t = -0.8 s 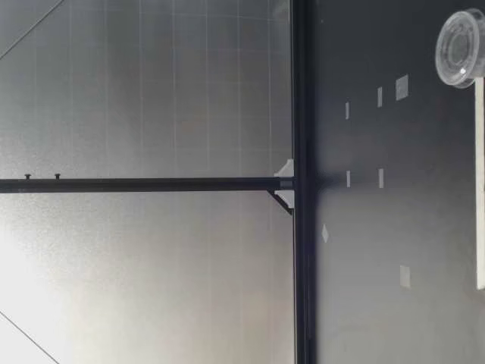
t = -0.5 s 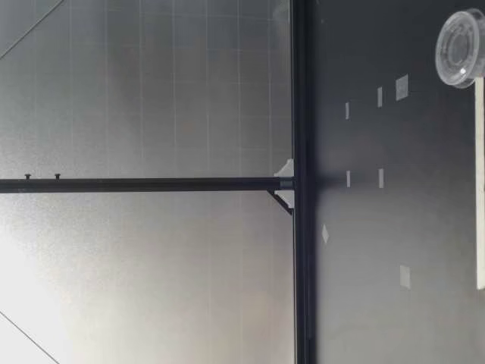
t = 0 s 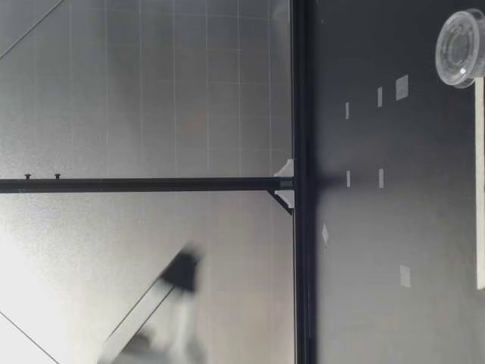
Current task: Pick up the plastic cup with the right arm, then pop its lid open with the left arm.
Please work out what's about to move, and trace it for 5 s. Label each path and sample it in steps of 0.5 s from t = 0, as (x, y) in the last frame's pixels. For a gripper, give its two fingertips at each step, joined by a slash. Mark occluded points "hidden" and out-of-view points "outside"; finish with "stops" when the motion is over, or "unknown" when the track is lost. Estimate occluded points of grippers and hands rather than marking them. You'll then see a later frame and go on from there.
clear plastic cup: (467, 49) (467, 49) (467, 49) (467, 49) (467, 49) (466, 42) (462, 35) (474, 39) (470, 44) (458, 36) (370, 23)
clear plastic lid: (458, 49) (458, 49) (458, 49) (458, 49) (458, 49) (458, 43) (458, 39) (470, 58) (468, 64) (452, 52) (356, 33)
left gripper: (194, 249)/(191, 246) (338, 104)/(333, 101) (390, 87)/(384, 85) (415, 82)/(410, 80) (437, 77)/(432, 75) (456, 75)/(451, 74) (473, 77)/(468, 75) (480, 72)/(474, 71) (480, 73)/(474, 71) (444, 108)/(439, 106) (332, 122)/(367, 126)
right gripper: outside outside outside outside (483, 14)/(454, 19) (483, 22)/(457, 27) (483, 21)/(455, 27) (483, 18)/(461, 32) (483, 12)/(459, 27) (476, 12)/(448, 17) (393, 7)/(369, 6)

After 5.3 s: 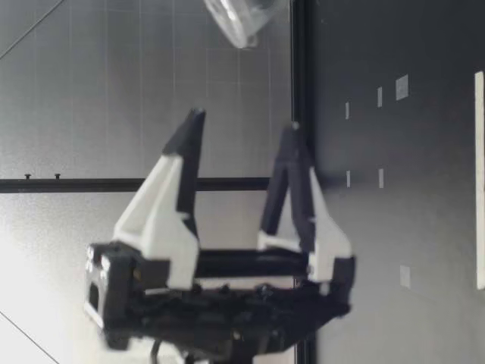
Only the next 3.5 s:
clear plastic cup: (249, 11) (267, 33) (337, 25) (261, 14) (218, 10) (231, 15) (241, 18) (246, 20)
clear plastic lid: (227, 15) (239, 38) (242, 72) (271, 133) hidden hidden hidden hidden
left gripper: (198, 111)/(292, 125) (149, 68)/(264, 72) (97, 81)/(207, 73) (186, 120)/(244, 121) (293, 118)/(300, 122) (291, 115)/(299, 120) stops
right gripper: (274, 0)/(261, 0) (305, 23)/(293, 33) (374, 23)/(361, 34) (295, 13)/(290, 37) (251, 12)/(247, 38) (265, 17)/(259, 43) (276, 20)/(268, 45) (280, 20)/(273, 45)

